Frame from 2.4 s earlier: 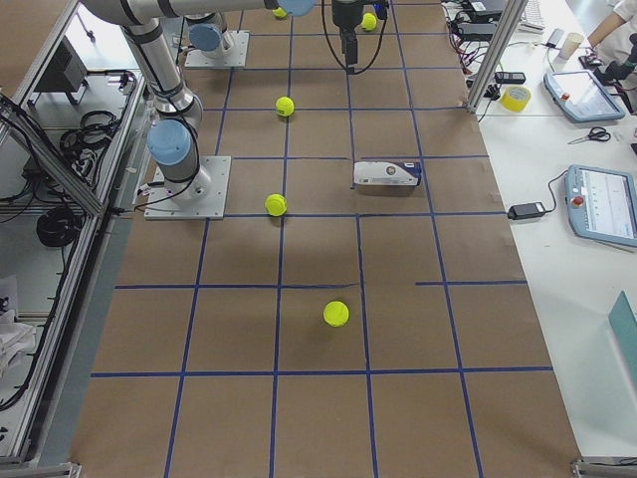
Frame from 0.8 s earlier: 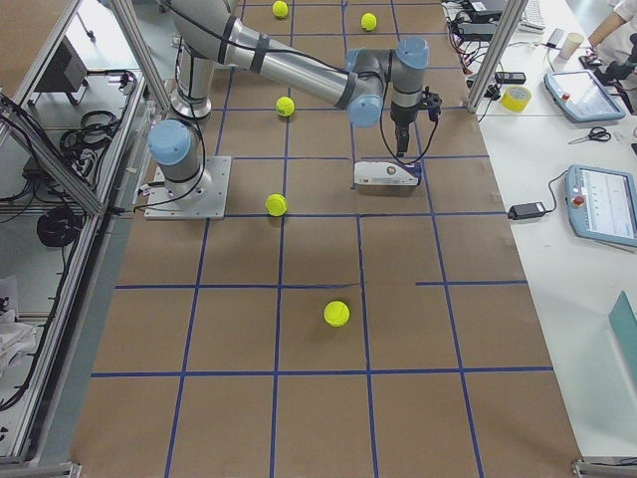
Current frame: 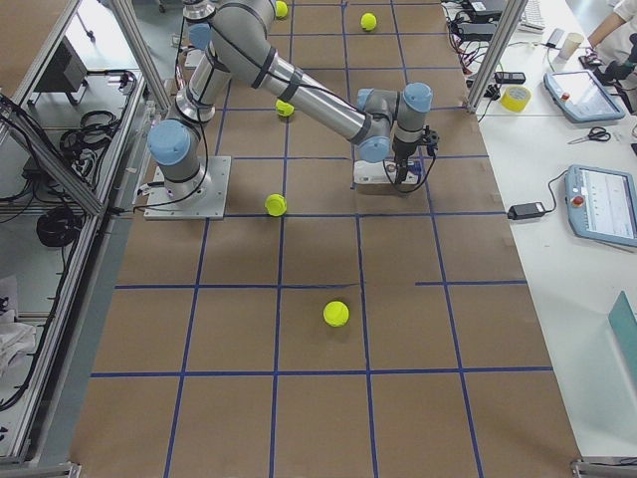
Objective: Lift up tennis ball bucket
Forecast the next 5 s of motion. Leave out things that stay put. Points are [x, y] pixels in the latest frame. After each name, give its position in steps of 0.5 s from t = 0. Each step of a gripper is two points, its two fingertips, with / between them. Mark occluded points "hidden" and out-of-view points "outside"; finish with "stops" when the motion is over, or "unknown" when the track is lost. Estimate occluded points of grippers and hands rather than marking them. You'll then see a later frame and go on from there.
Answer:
white and blue tennis ball can: [387, 174] [387, 174] [388, 169] [390, 163] [392, 155] [390, 134] [389, 113] [384, 98] [381, 90] stops
robot's right gripper: [397, 163]/[398, 183] [393, 167]/[394, 186] [394, 167]/[396, 184] [396, 167]/[397, 182] [399, 147]/[402, 163] [403, 122]/[407, 137] [397, 105]/[401, 120] [389, 91]/[391, 106] [388, 80]/[388, 95] stops

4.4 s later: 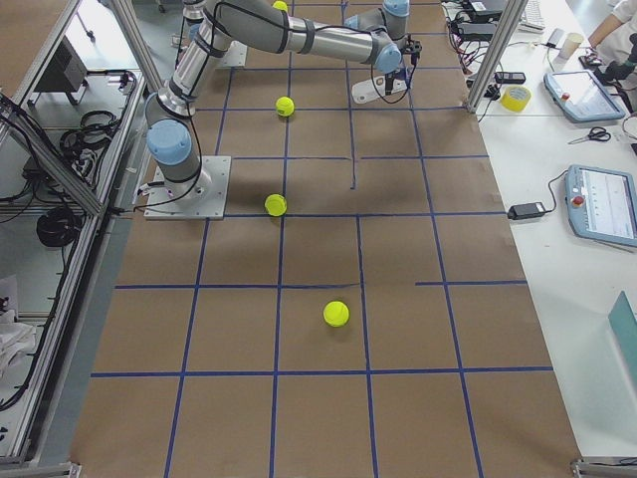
white and blue tennis ball can: [380, 87] [382, 87] [380, 83] [374, 77] [368, 72] [363, 68] [365, 67] [364, 68] [360, 69] stops
robot's right gripper: [389, 80]/[387, 95] [391, 80]/[390, 94] [389, 79]/[389, 92] [378, 69]/[381, 80] [370, 65]/[378, 72] [365, 59]/[375, 63] [364, 59]/[376, 60] [361, 56]/[373, 56] [358, 60]/[369, 60] [358, 62]/[368, 62] [352, 64]/[363, 63]

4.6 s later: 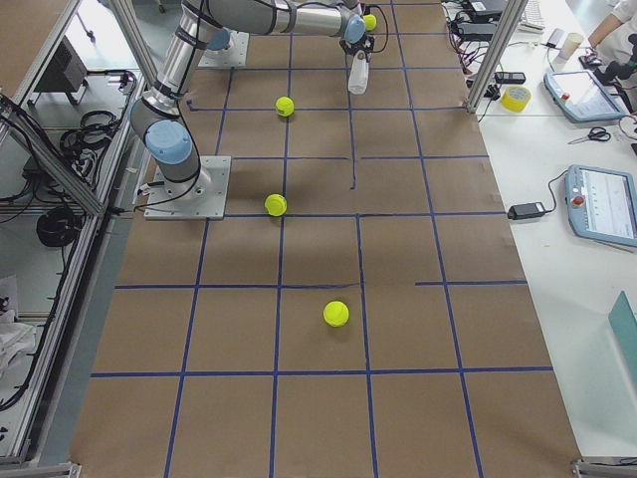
robot's left gripper: outside outside outside outside outside outside outside outside [352, 18]/[355, 18] [355, 35]/[359, 34] [354, 45]/[357, 43]
robot's right gripper: [357, 63]/[367, 62] [350, 64]/[362, 63] [344, 67]/[358, 66] [340, 71]/[361, 69] [342, 69]/[363, 68] [361, 58]/[384, 60] [375, 54]/[399, 61] [362, 38]/[381, 51] [361, 37]/[372, 54] [358, 46]/[364, 64] [356, 58]/[359, 78]

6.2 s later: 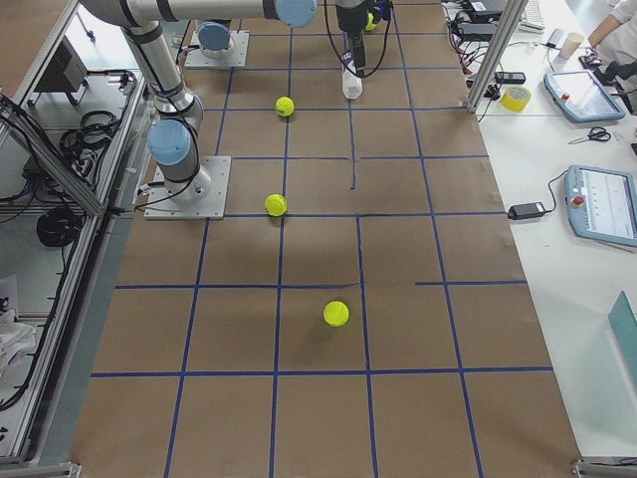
white and blue tennis ball can: [351, 75] [355, 73] [359, 71] [362, 69] [367, 62] [372, 55] [377, 50] [382, 52] stops
robot's left gripper: [351, 57]/[353, 56] [352, 58]/[353, 58] [357, 54]/[357, 54] [366, 47]/[366, 47] [369, 42]/[369, 42] [375, 30]/[375, 30] [381, 32]/[381, 32] [385, 37]/[385, 37] [383, 34]/[386, 43] [381, 25]/[385, 36] [369, 1]/[372, 13]

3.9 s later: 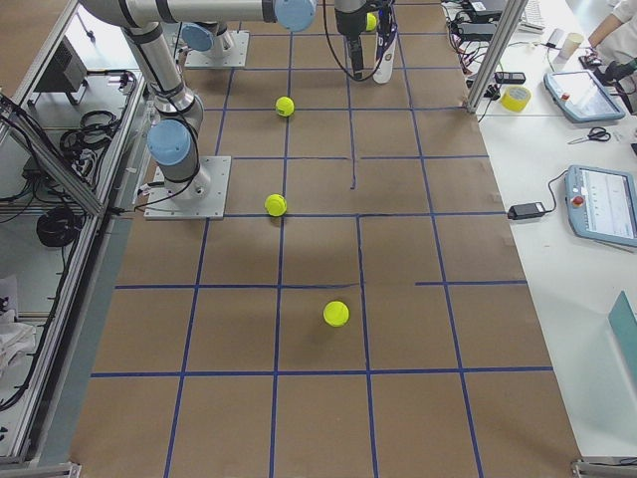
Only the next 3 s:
robot's left gripper: [383, 36]/[386, 42] [382, 28]/[386, 39] [373, 8]/[376, 20] outside outside outside outside

